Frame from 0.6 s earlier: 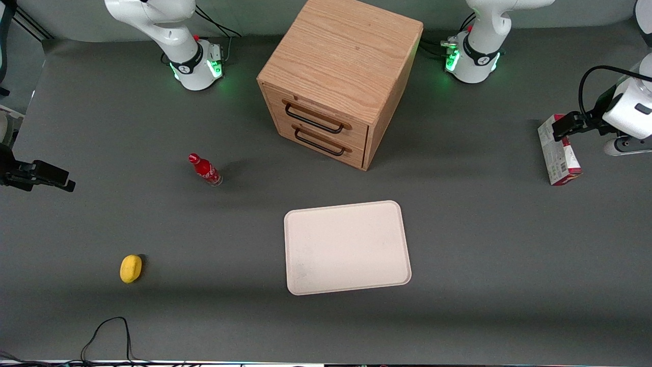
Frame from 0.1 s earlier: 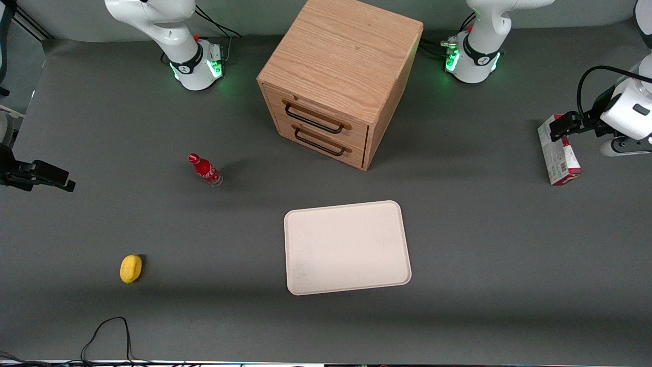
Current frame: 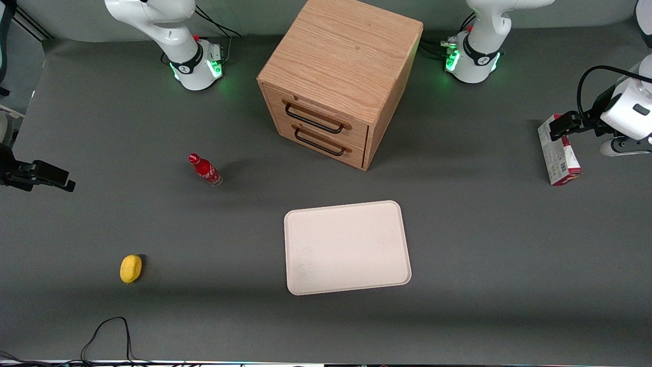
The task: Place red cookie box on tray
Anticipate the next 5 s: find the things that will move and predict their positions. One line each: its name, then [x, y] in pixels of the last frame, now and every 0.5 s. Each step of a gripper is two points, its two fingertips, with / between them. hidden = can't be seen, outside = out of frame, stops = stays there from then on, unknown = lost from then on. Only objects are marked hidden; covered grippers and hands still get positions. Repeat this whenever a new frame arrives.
red and white cookie box: [559, 150] [559, 150] [559, 150] [559, 150] [559, 150] [559, 150] [559, 150] [559, 150] [576, 146] [595, 142] [611, 138]
gripper: [553, 138]/[594, 133] [552, 133]/[593, 129] [595, 131]/[637, 124] outside outside [589, 144]/[622, 143] [549, 154]/[577, 153] [549, 154]/[575, 153] [558, 154]/[565, 154] [564, 153]/[566, 153] [617, 142]/[619, 142]

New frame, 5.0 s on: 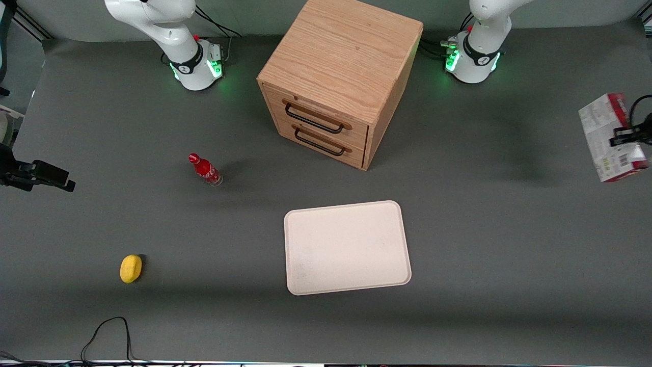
red and white cookie box: [612, 138] [589, 149] [566, 160] [446, 203] [396, 225] [392, 231] [394, 235] [397, 243] stops
gripper: [612, 143]/[614, 143] [651, 137]/outside [576, 166]/[578, 166] [452, 208]/[454, 208] [399, 233]/[401, 232] [389, 236]/[391, 236] [391, 241]/[393, 241] [397, 249]/[399, 249] [393, 249]/[403, 248] [402, 250]/[432, 246] [458, 223]/[493, 221]

